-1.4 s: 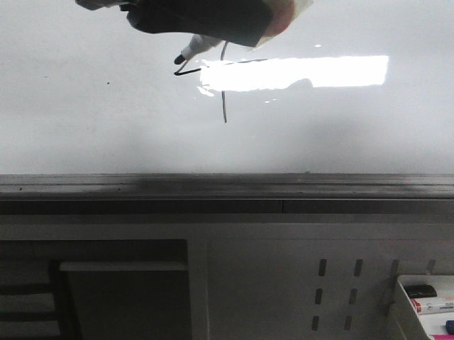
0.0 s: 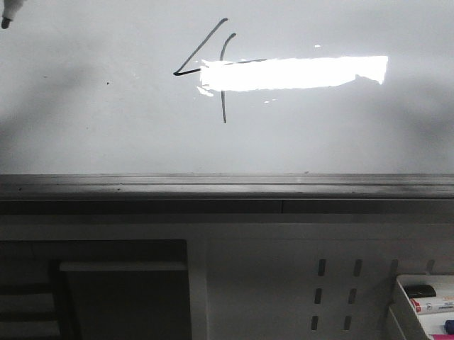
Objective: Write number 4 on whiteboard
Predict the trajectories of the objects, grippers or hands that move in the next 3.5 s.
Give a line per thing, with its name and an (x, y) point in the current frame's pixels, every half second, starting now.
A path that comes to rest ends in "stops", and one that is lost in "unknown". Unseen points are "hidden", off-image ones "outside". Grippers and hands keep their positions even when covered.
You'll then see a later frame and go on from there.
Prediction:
white marker with taped magnet: (11, 8) (38, 22) (65, 35) (86, 46) stops

